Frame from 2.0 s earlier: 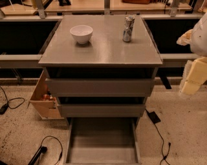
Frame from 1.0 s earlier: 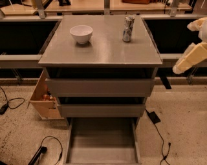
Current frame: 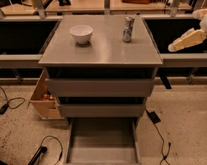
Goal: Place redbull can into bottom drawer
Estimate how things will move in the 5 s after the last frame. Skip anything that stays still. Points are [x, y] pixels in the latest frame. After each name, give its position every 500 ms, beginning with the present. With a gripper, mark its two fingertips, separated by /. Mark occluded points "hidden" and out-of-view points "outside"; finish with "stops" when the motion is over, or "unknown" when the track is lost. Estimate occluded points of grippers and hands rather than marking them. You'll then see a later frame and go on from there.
silver Red Bull can: [128, 29] [128, 29] [128, 29] [128, 29] [128, 29] [128, 29] [128, 29] [129, 29] [129, 28] [129, 25] [145, 19]
gripper with yellow fingers: [170, 48]/[194, 14] [156, 44]/[178, 16] [141, 39]/[161, 18] [134, 35]/[154, 18] [128, 32]/[146, 17] [124, 29]/[140, 17] [121, 26]/[133, 17] [122, 24]/[128, 18] [124, 23]/[126, 19] [124, 19]/[127, 15] [138, 13]/[141, 9]

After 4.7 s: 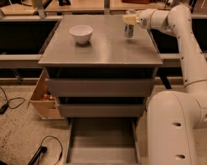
silver Red Bull can: [130, 24] [152, 16] [175, 9] [191, 28] [188, 42] [180, 55] [165, 82] [155, 95] [152, 99] [138, 110] [128, 121]
gripper with yellow fingers: [124, 18]/[127, 14] [145, 10]/[148, 7] [166, 2]/[168, 0] [182, 23]/[185, 16] [179, 37]/[183, 29] [172, 51]/[177, 43] [158, 78]/[165, 70] [149, 91]/[156, 84] [146, 96]/[153, 89] [133, 107]/[139, 100] [123, 119]/[128, 112]

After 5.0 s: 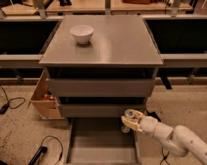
silver Red Bull can: [128, 121] [124, 125] [118, 127] [114, 129] [111, 130] [110, 131] [109, 132] [107, 136] [107, 139] [106, 141] [106, 142]
gripper with yellow fingers: [123, 119]/[128, 112] [119, 122]/[124, 116] [114, 124]/[119, 118] [109, 128]/[113, 121] [106, 130]/[110, 123] [105, 131]/[109, 124] [104, 132]/[107, 125] [103, 136]/[107, 129] [103, 139]/[106, 132] [102, 141]/[106, 134] [102, 142]/[105, 135]

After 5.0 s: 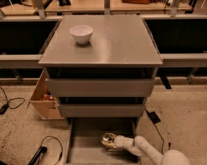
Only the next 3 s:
gripper with yellow fingers: [102, 142]/[105, 135] [102, 143]/[106, 134] [102, 148]/[106, 133] [104, 153]/[110, 129] [109, 153]/[115, 127] [115, 153]/[120, 125] [120, 154]/[124, 124]

